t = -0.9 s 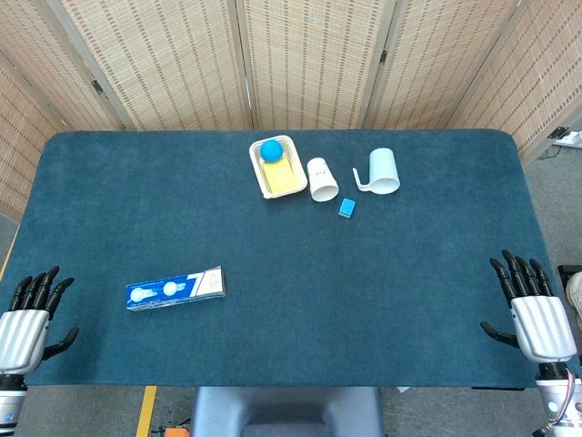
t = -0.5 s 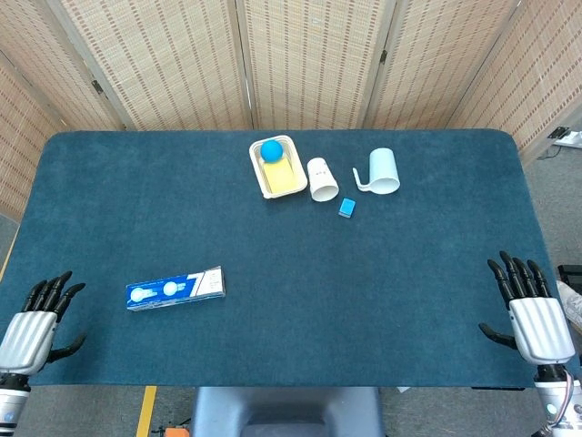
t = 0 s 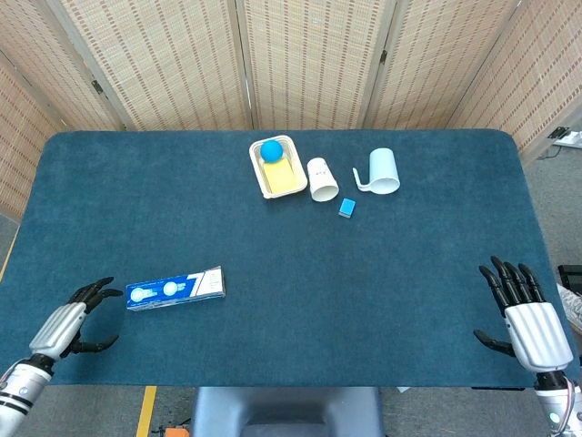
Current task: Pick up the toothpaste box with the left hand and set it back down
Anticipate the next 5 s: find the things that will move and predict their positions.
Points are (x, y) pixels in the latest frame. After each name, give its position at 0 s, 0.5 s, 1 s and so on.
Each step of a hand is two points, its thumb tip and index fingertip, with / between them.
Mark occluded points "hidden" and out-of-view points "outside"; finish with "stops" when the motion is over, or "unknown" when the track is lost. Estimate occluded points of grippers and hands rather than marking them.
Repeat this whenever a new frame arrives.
blue and white toothpaste box: (176, 289) (176, 289) (176, 288) (176, 288) (172, 287) (163, 280) (148, 265) (139, 255) (117, 247) (98, 240) (112, 248)
left robot hand: (118, 336)/(123, 293) (130, 315)/(133, 275) (138, 308)/(140, 274) (138, 306)/(140, 278) (133, 304)/(134, 276) (121, 290)/(123, 261) (109, 269)/(112, 239) (104, 259)/(107, 226) (85, 252)/(89, 217) (67, 246)/(70, 209) (76, 253)/(79, 217)

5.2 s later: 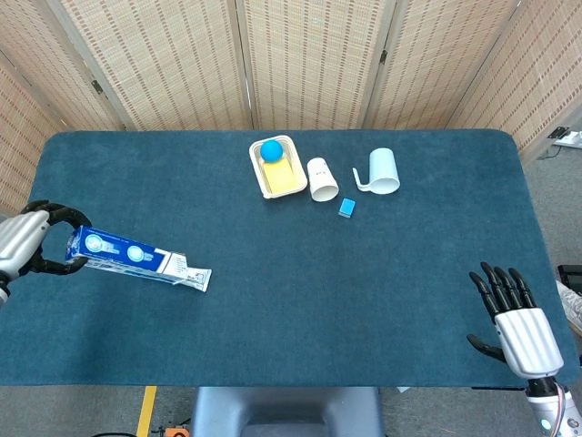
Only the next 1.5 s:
blue and white toothpaste box: (127, 256) (145, 278) (137, 283) (143, 291)
left robot hand: (86, 259)/(90, 225) (103, 283)/(107, 252) (92, 293)/(95, 265) (84, 307)/(82, 254)

